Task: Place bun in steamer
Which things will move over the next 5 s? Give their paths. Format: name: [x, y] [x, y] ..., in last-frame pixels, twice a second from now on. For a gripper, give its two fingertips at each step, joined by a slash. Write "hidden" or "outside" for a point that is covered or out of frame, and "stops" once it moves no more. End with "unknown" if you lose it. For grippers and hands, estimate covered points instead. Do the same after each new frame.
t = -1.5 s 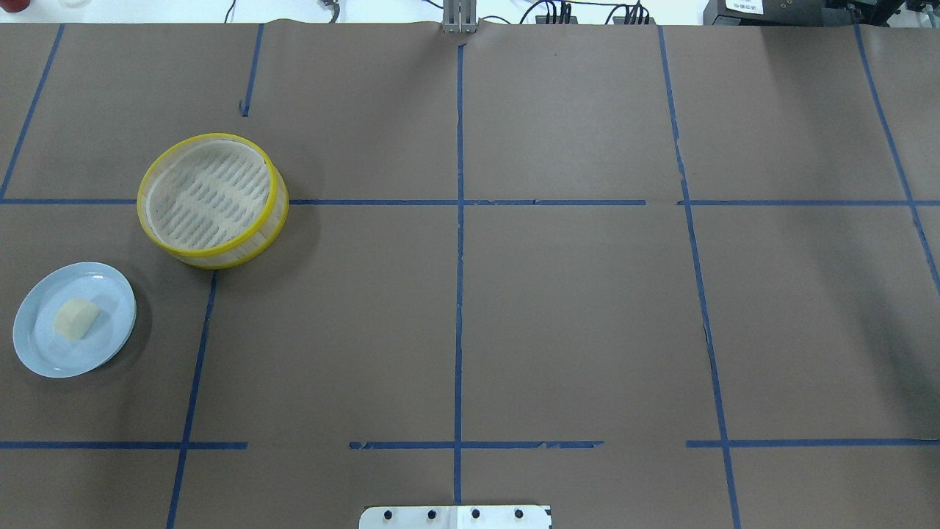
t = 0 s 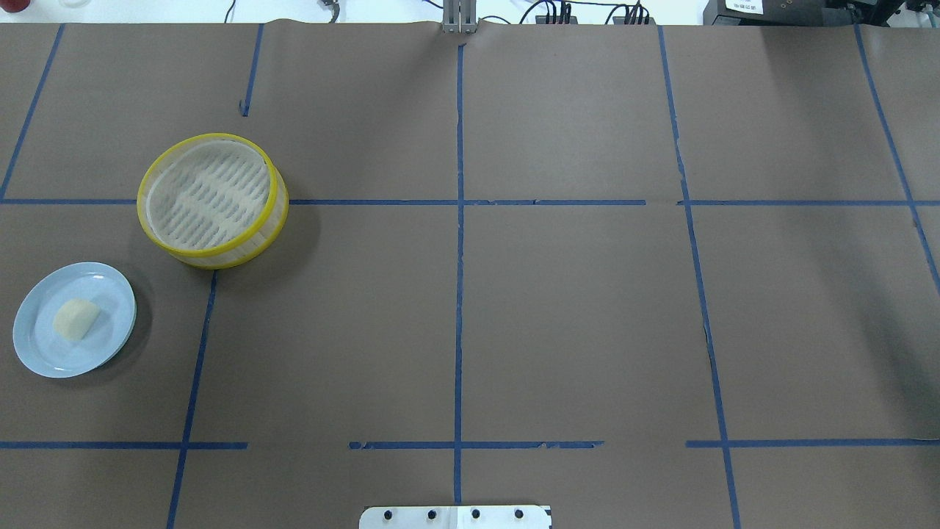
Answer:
black robot gripper: outside outside outside [79, 312]/[27, 304] [93, 316]/[43, 308] [99, 321]/[50, 312] [100, 324]/[52, 315] [98, 326]/[53, 317] [89, 326]/[63, 319] stops

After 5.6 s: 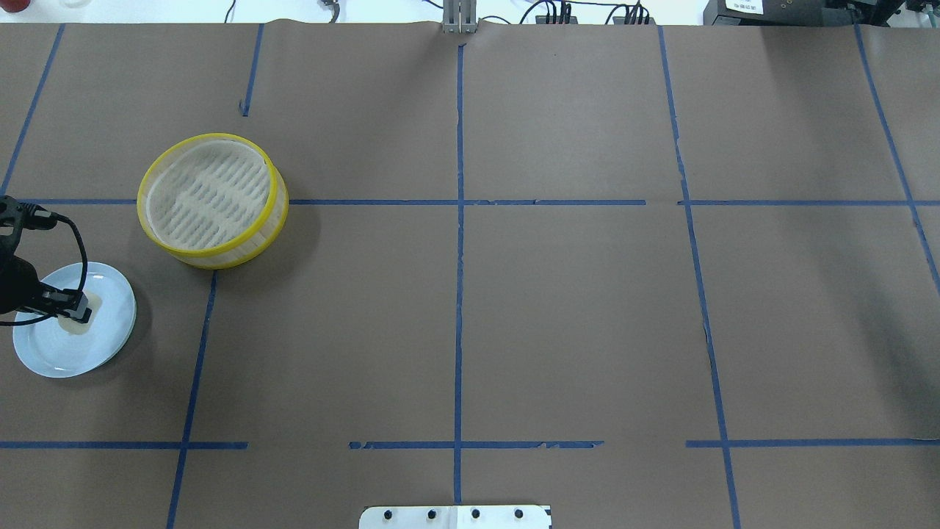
white bun: [78, 313] [74, 267] [117, 206] [173, 191] [196, 194] [208, 204] [214, 209] stops
black robot gripper: [88, 319]/[62, 312] [81, 271]/[54, 264] [124, 209]/[97, 200] [179, 196]/[154, 187] [206, 198]/[176, 190] [223, 205]/[185, 199] [235, 205]/[180, 198] [185, 172]/[121, 164] [120, 135]/[50, 126] outside outside

